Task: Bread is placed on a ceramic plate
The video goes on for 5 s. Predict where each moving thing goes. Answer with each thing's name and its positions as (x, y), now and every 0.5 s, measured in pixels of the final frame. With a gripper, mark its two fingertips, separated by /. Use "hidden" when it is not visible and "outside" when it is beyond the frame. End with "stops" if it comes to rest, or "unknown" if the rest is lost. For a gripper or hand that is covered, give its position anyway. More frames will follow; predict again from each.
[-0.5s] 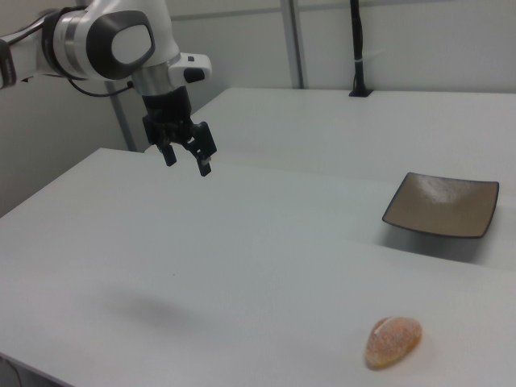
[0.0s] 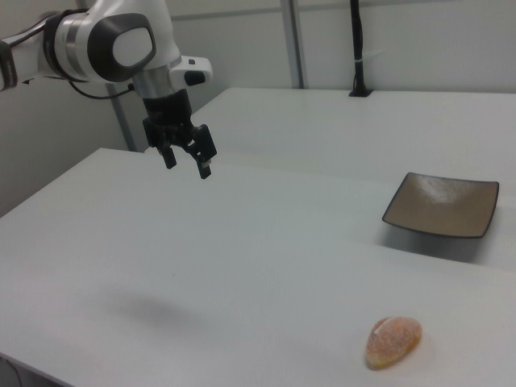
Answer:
bread roll: (393, 343) (393, 343) (393, 343) (393, 343) (393, 343) (394, 343) (397, 341) (405, 335) (411, 285) (417, 229) (423, 201)
gripper: (205, 176)/(174, 168) (212, 178)/(181, 169) (260, 195)/(223, 188) (349, 242)/(306, 233) (400, 297)/(355, 286) (418, 338)/(373, 324) (413, 350)/(383, 340) (408, 343)/(394, 338) (414, 273)/(401, 269) (416, 220)/(404, 216) (421, 205)/(411, 200)

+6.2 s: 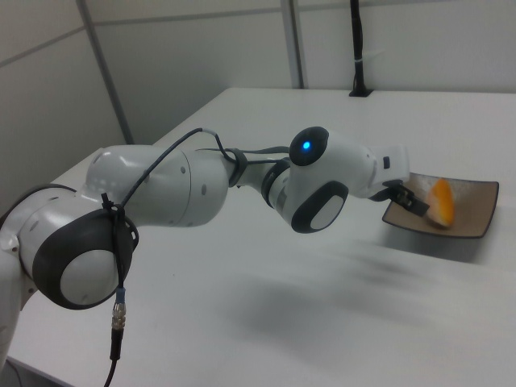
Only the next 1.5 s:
bread roll: (440, 203) (447, 203) (452, 202) (452, 202)
gripper: (424, 208)/(397, 189) (419, 208)/(389, 186) (395, 212)/(362, 194) (339, 207)/(304, 193)

